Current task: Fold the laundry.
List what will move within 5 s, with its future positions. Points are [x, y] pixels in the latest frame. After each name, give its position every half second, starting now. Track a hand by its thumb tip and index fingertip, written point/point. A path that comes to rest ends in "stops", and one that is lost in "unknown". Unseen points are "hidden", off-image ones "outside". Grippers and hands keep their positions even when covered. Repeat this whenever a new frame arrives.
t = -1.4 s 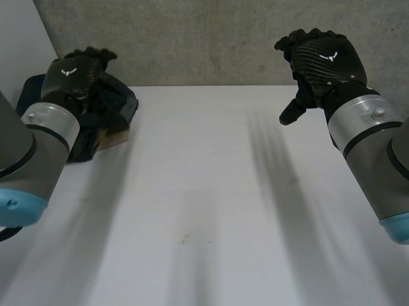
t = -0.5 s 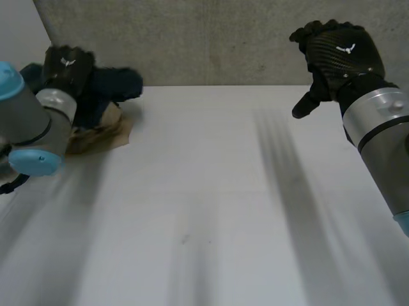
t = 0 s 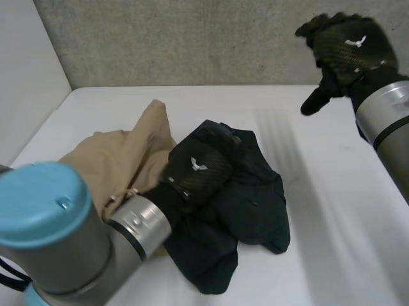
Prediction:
dark navy shorts: [225, 203] [205, 200] [186, 197] [203, 193] [244, 187] [251, 186] [250, 186] [252, 188] [260, 191] [262, 193] [260, 185]
tan shorts: [120, 182] [120, 186] [120, 191] [122, 193] [126, 193] [105, 173] [79, 150] [62, 137] [61, 140] stops
left robot hand: [225, 175]/[239, 142] [176, 186]/[187, 143] [128, 198]/[135, 145] [113, 201]/[122, 154] [122, 199]/[134, 168] [120, 188]/[133, 153] [115, 175]/[129, 131] [128, 183]/[140, 133] [168, 223]/[177, 170] [194, 254]/[200, 207] [197, 217]/[205, 186]
right robot hand: [306, 111]/[298, 32] [267, 140]/[257, 84] [228, 170]/[216, 136] [246, 178]/[233, 155] [303, 172]/[289, 152] [315, 170]/[300, 150] [316, 168]/[300, 147] [319, 177]/[303, 145] [326, 202]/[308, 145] [308, 244]/[291, 180] [305, 204]/[295, 173]

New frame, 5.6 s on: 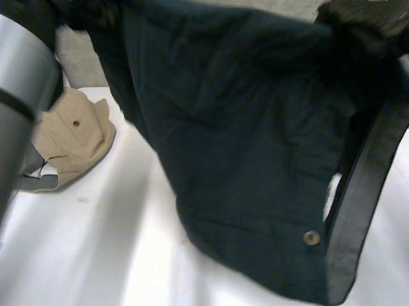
dark navy shorts: [256, 128] [262, 182] [265, 187] [262, 177] [262, 169] [262, 162] [253, 150] [225, 177] [225, 177] [225, 177] [230, 174]
left robot hand: [106, 22]/[112, 6] [154, 102]/[153, 38] [173, 205]/[184, 153] [193, 215]/[206, 164] [202, 215]/[217, 169] [200, 192]/[215, 151] [172, 128]/[183, 96] [143, 177]/[159, 125] [148, 257]/[160, 207] [158, 245]/[171, 208] [157, 226]/[167, 200]
right robot hand: [339, 57]/[321, 27] [289, 115]/[280, 62] [344, 187]/[313, 140] [337, 214]/[307, 169] [332, 217]/[304, 179] [329, 189]/[309, 164] [328, 148]/[311, 125] [296, 185]/[280, 159] [297, 185]/[281, 159] [295, 189]/[280, 164] [298, 184]/[282, 160]

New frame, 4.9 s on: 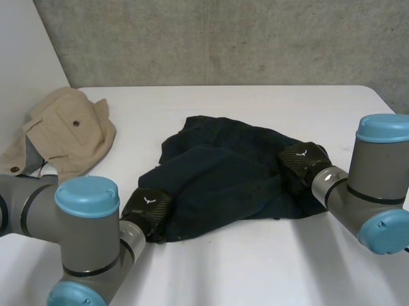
dark navy shorts: [227, 177] [242, 163] [239, 169] [236, 175] [233, 174] [236, 175] [230, 97] [220, 113] [227, 185] [240, 189] [247, 169]
left robot hand: [160, 239]/[170, 212] [144, 175]/[155, 149] [148, 180]/[158, 154] [151, 185]/[161, 158] [149, 185]/[159, 159] [144, 189]/[157, 164] [132, 74]/[141, 49] [132, 104]/[141, 76] [124, 234]/[139, 212] [167, 179]/[178, 157] [191, 136]/[200, 114]
right robot hand: [295, 189]/[280, 164] [310, 163]/[293, 142] [313, 204]/[290, 171] [316, 246]/[287, 201] [318, 227]/[295, 195] [323, 185]/[302, 163] [328, 54]/[314, 38] [302, 96]/[288, 75] [317, 214]/[294, 192] [325, 199]/[305, 177] [322, 159]/[310, 136]

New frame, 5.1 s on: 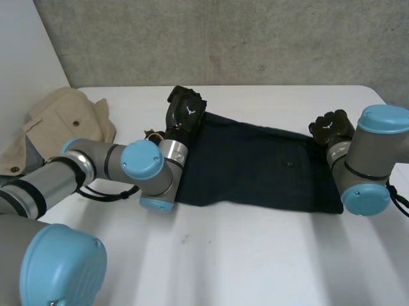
dark navy shorts: [248, 165] [245, 167] [244, 168] [304, 178] [251, 178] [249, 184] [249, 185] [249, 185] [268, 176] [314, 154] [360, 132]
left robot hand: [194, 131]/[203, 109] [173, 155]/[193, 95] [168, 187]/[180, 125] [166, 188]/[179, 128] [164, 163]/[175, 99] [214, 186]/[229, 133] [218, 172]/[235, 113] [217, 161]/[242, 94] [217, 158]/[247, 87] [213, 161]/[243, 93] [210, 164]/[238, 98]
right robot hand: [321, 152]/[311, 129] [332, 186]/[316, 135] [328, 211]/[316, 173] [404, 182]/[391, 156] [211, 194]/[196, 182] [267, 192]/[248, 149] [298, 186]/[283, 135] [295, 204]/[283, 155] [307, 207]/[297, 163] [352, 178]/[345, 141] [397, 149]/[393, 119]

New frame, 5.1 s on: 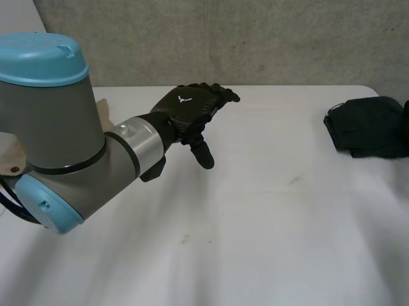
tan shorts: [61, 142] [61, 142] [62, 141] [99, 153] [199, 190] [203, 194] [202, 192] [195, 179] [185, 172] [196, 192] [203, 187]
left robot hand: [209, 165]/[237, 99] [184, 147]/[204, 79] [115, 144]/[126, 98] [104, 175]/[119, 140] [230, 232]/[270, 162] [137, 212]/[157, 151] [123, 219]/[140, 167] [140, 162]/[148, 130] [228, 155]/[246, 108] [161, 155]/[176, 87] [120, 178]/[130, 112]
right robot hand: [406, 143]/[403, 115] outside outside [282, 223]/[247, 163] [312, 200]/[287, 140] [286, 234]/[252, 176] [276, 256]/[237, 202] [292, 233]/[260, 177] [312, 208]/[290, 149] [289, 215]/[266, 163] [287, 181]/[275, 153]

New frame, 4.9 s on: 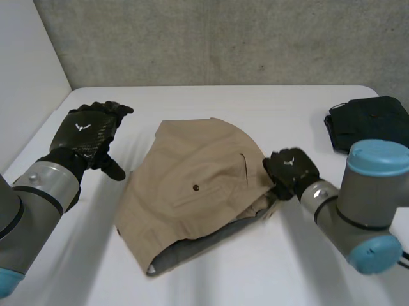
tan shorts: [194, 191] [242, 171] [240, 173] [240, 171] [238, 163] [247, 145] [256, 128] [232, 118] [209, 109] [183, 114] [201, 163]
left robot hand: [120, 177]/[130, 110] [121, 183]/[131, 118] [142, 182]/[154, 142] [168, 185]/[181, 162] [164, 186]/[182, 149] [157, 156]/[173, 107] [150, 125]/[164, 64] [125, 88]/[138, 43] [101, 52]/[111, 21] outside [139, 73]/[143, 51]
right robot hand: [278, 193]/[265, 166] [321, 133]/[316, 101] [318, 191]/[296, 144] [291, 270]/[262, 219] [281, 214]/[261, 170] [294, 152]/[277, 118] [307, 90]/[293, 65] [305, 82]/[292, 55] [304, 75]/[291, 45] [314, 37]/[307, 15] [291, 94]/[283, 71]

